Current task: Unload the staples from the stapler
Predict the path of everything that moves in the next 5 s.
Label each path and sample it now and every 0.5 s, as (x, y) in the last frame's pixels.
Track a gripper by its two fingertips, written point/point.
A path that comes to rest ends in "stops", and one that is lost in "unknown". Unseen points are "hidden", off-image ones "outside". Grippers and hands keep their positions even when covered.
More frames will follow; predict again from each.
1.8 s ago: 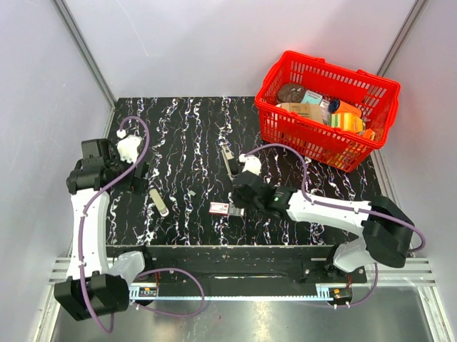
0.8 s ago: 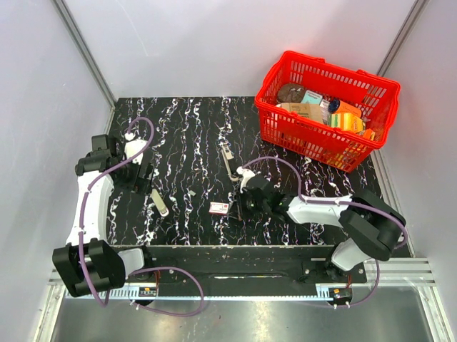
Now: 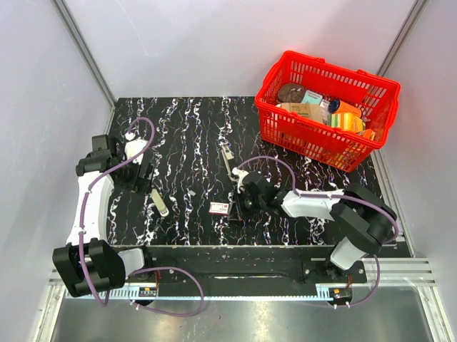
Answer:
robot's right gripper: (229, 217)/(229, 217) (229, 215)/(229, 215) (229, 213)/(229, 213) (230, 213)/(230, 213) (232, 210)/(232, 210) (231, 209)/(231, 209) (231, 208)/(231, 208) (231, 208)/(231, 208) (235, 212)/(235, 212) (234, 210)/(234, 210) (233, 207)/(233, 207)

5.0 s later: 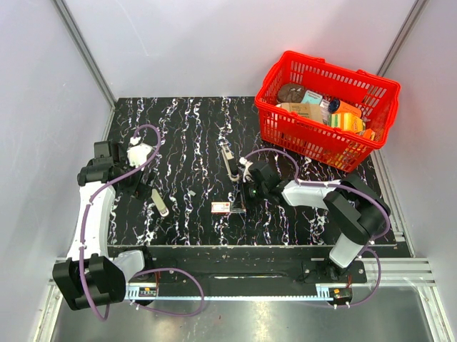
robot's right gripper: (233, 207)/(233, 207) (231, 200)/(237, 200) (198, 191)/(208, 187) (192, 196)/(202, 189) (194, 192)/(197, 189) (201, 194)/(202, 193) (237, 204)/(238, 204) (242, 210)/(243, 210) stops

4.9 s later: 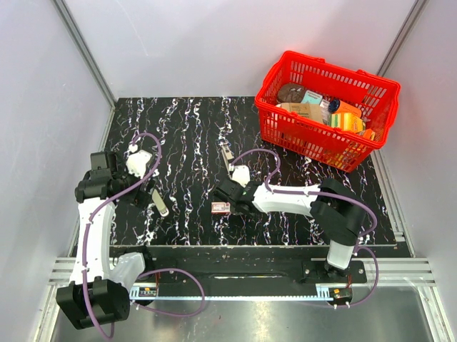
red and white staple box: (228, 207) (228, 207) (228, 207) (228, 207) (229, 207) (230, 207) (230, 207) (230, 210) (232, 214) stops
robot's left gripper: (128, 189)/(150, 200) (129, 190)/(151, 201) (129, 190)/(151, 201) (129, 190)/(151, 201) (137, 183)/(158, 196) (189, 169)/(203, 187) (211, 174)/(222, 191) (221, 179)/(231, 198) (214, 191)/(225, 210) stops
robot's right gripper: (240, 207)/(242, 207) (241, 206)/(243, 205) (241, 205)/(245, 205) (241, 205)/(245, 205) (244, 205)/(246, 204) (255, 199)/(257, 199) (266, 209)/(268, 209) (263, 206)/(265, 206) (262, 207)/(262, 207) (247, 210)/(247, 210) (244, 212)/(244, 212)

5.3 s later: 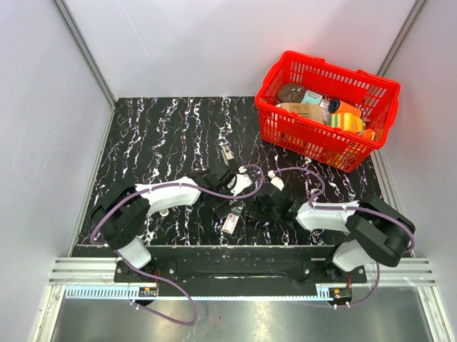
red and white staple box: (233, 217) (233, 217) (233, 217) (233, 217) (233, 217) (233, 216) (237, 215) (240, 214) stops
robot's left gripper: (215, 194)/(226, 212) (215, 193)/(226, 212) (215, 193)/(226, 212) (215, 192)/(226, 210) (214, 192)/(222, 215) (216, 212)/(220, 235) (225, 203)/(230, 226) (224, 201)/(230, 224) (224, 200)/(229, 223) stops
robot's right gripper: (246, 212)/(246, 212) (242, 210)/(242, 210) (241, 213)/(241, 213) (242, 212)/(242, 212) (245, 189)/(246, 189) (242, 194)/(242, 194) (240, 198)/(240, 198) (243, 202)/(243, 202) (243, 204)/(243, 204) (243, 208)/(243, 208) (248, 210)/(250, 210)

